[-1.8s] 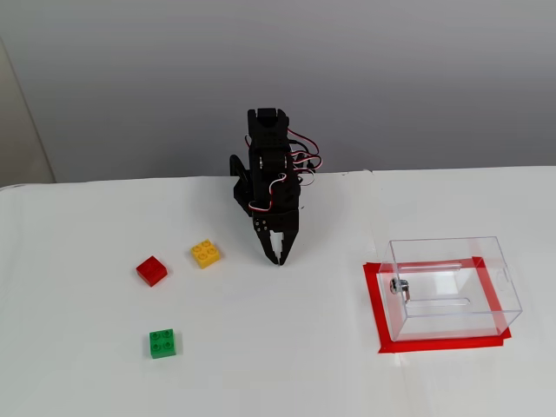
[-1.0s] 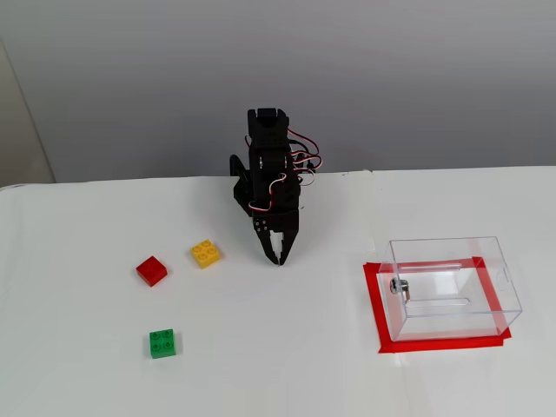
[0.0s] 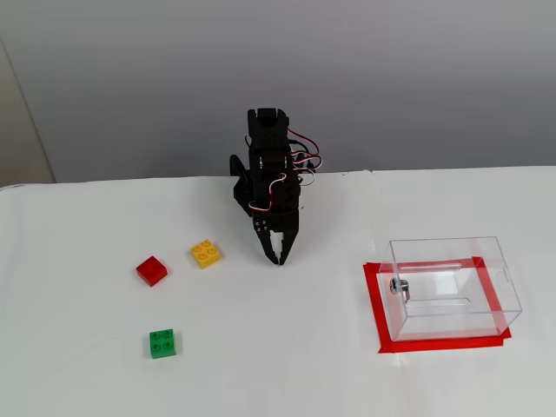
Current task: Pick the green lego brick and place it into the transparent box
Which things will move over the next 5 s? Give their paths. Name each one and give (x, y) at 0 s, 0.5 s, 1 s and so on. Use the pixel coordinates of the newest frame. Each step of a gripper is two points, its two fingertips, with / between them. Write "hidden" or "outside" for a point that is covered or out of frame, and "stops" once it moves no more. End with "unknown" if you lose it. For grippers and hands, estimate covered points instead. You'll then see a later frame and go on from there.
black gripper: (277, 263)/(281, 264) (277, 263)/(281, 264) (264, 261)/(269, 262) (252, 258)/(257, 259) (239, 255)/(244, 257) (198, 285)/(203, 288) (171, 306)/(179, 309) (135, 304)/(189, 317) (135, 315)/(194, 328) (136, 326)/(200, 340) (129, 329)/(193, 346)

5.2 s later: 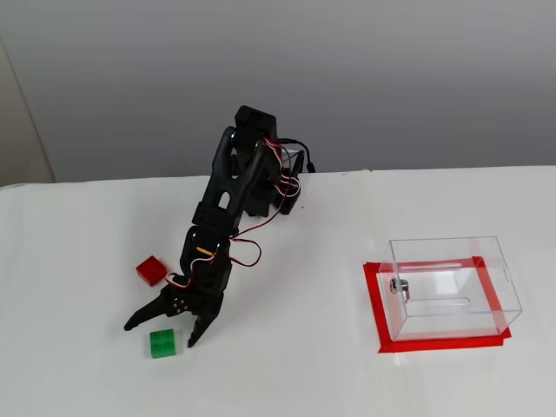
green lego brick: (162, 343) (162, 343) (165, 343) (168, 342) (172, 341) (169, 334) (195, 304) (235, 275) (280, 250) (349, 238) (398, 239)
black gripper: (126, 328)/(189, 347) (121, 325)/(183, 344) (135, 332)/(183, 344) (150, 339)/(183, 344) (156, 341)/(183, 343) (152, 333)/(182, 337) (178, 305)/(208, 313) (217, 279)/(249, 283) (263, 257)/(294, 256) (334, 250)/(358, 235) (386, 254)/(404, 233)

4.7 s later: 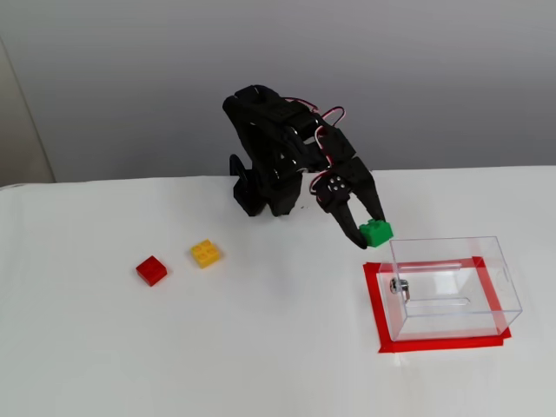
green lego brick: (376, 233) (412, 243) (441, 255) (441, 270) (435, 291) (429, 313) stops
black gripper: (363, 248)/(384, 227) (401, 258)/(417, 237) (432, 269)/(444, 247) (433, 281)/(447, 257) (438, 271)/(448, 256) (444, 261)/(449, 255) (415, 260)/(420, 257) (354, 263)/(361, 262) (304, 271)/(311, 271) (288, 277)/(294, 278) (284, 280)/(290, 280)

